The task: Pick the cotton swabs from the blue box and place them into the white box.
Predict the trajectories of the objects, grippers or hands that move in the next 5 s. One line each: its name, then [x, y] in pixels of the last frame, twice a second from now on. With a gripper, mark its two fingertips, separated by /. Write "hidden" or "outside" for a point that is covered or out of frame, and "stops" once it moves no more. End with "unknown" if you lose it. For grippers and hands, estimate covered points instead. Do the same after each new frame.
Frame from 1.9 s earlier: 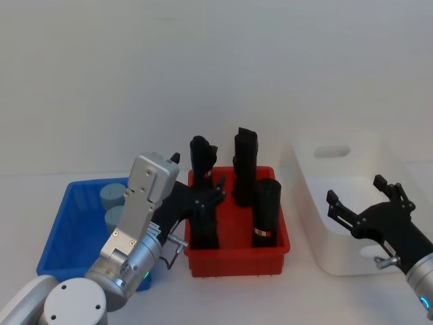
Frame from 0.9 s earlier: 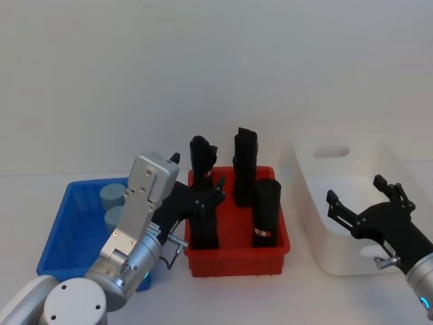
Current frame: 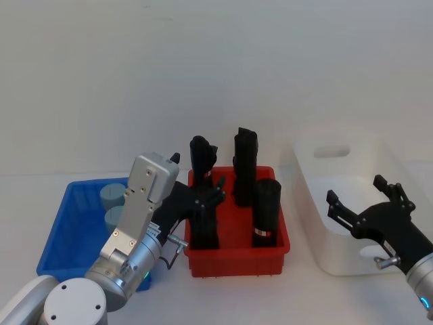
robot's right gripper: [331, 196]/[376, 181] [331, 196]/[376, 181] [331, 196]/[376, 181] [331, 196]/[376, 181] [331, 196]/[376, 181] [319, 194]/[362, 177] [297, 199]/[335, 175] [274, 205]/[307, 178] [268, 203]/[303, 178] [260, 208]/[296, 185] [255, 210]/[291, 190]

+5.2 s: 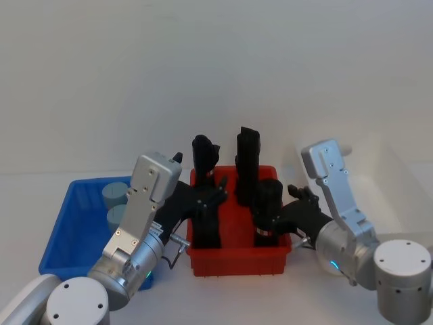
black garbage bag roll: [267, 213] [266, 213] [265, 213] [264, 210] [265, 187] [275, 126] [306, 62] [345, 53] [339, 102] [346, 141] [347, 190]
robot's right gripper: [252, 210]/[288, 191] [242, 204]/[278, 187] [244, 197]/[268, 186] [246, 195]/[264, 187] [247, 165]/[266, 157] [259, 101]/[279, 94] [299, 31]/[324, 24] [332, 27]/[358, 19] [327, 76]/[351, 70] [346, 76]/[370, 71] [345, 68]/[389, 61]

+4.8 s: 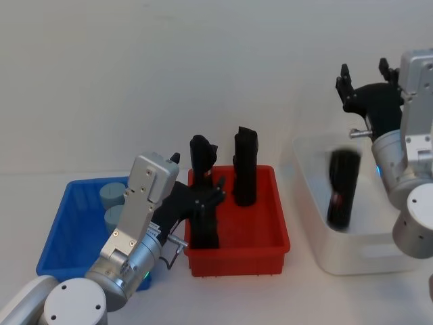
black garbage bag roll: [343, 190] [353, 190] [354, 194] stops
robot's left gripper: [178, 160]/[220, 182] [177, 160]/[220, 182] [145, 170]/[190, 188] [87, 196]/[136, 208] [79, 205]/[127, 216] [114, 195]/[157, 208] [124, 185]/[164, 199] [116, 186]/[155, 199] [107, 196]/[146, 205] [100, 203]/[139, 209] [99, 206]/[138, 212]
robot's right gripper: [347, 69]/[382, 63] [344, 67]/[394, 59] stops

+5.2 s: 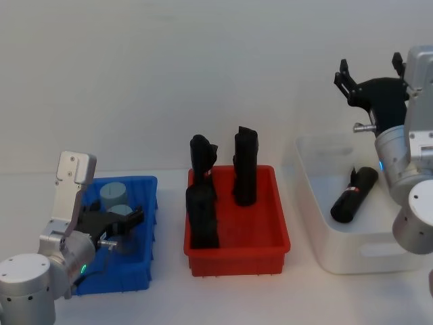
cotton swab jar with blue lid: [122, 230] [122, 230] [122, 230] [121, 230] [121, 229] [119, 229] [118, 225] [120, 202] [135, 156] [166, 116] [183, 106]
robot's left gripper: [99, 207]/[138, 212] [99, 213]/[137, 218] [94, 217]/[133, 222] [96, 220]/[134, 224] [98, 219]/[136, 224] [106, 219]/[131, 223] [106, 219]/[131, 222] [105, 193]/[131, 197] [123, 140]/[150, 147] [156, 101]/[184, 111] [169, 93]/[198, 104]
robot's right gripper: [345, 65]/[396, 58] [345, 65]/[396, 58] [345, 65]/[396, 58] [345, 65]/[396, 58] [345, 65]/[396, 58] [345, 65]/[396, 58] [345, 65]/[396, 58] [345, 65]/[396, 58] [342, 65]/[393, 58] [317, 70]/[365, 57] [287, 90]/[330, 70]

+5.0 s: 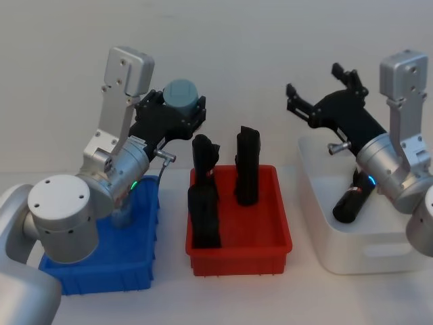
cotton swab jar with blue lid: [183, 106] [185, 107] [189, 104] [194, 102] [198, 99] [202, 99] [210, 108] [214, 112] [216, 114] stops
robot's left gripper: [169, 93]/[198, 104] [173, 94]/[201, 106] [173, 93]/[202, 104] [182, 88]/[210, 100] [189, 84]/[219, 98] [191, 82]/[221, 97] [202, 94]/[230, 107] [206, 100]/[233, 112] [208, 102]/[234, 114] [211, 103]/[237, 115] [212, 103]/[238, 115]
robot's right gripper: [287, 90]/[330, 70] [265, 110]/[304, 84] [254, 122]/[290, 91] [234, 138]/[266, 102] [222, 143]/[254, 107] [213, 141]/[246, 107] [204, 136]/[238, 103] [203, 137]/[236, 104] [204, 138]/[237, 105] [202, 137]/[234, 105] [206, 131]/[228, 109]

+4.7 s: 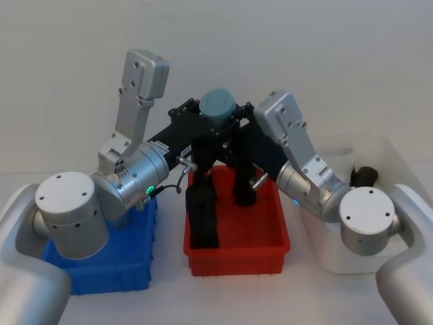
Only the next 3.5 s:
cotton swab jar with blue lid: [216, 115] [217, 115] [218, 116] [245, 112] [287, 112] [340, 120] [378, 190] [388, 233]
robot's right gripper: [203, 135]/[232, 106] [206, 130]/[228, 109] [206, 131]/[227, 110] [230, 122]/[253, 103] [274, 119]/[299, 104] [327, 128]/[355, 118] [357, 136]/[398, 130] [367, 139]/[413, 135]

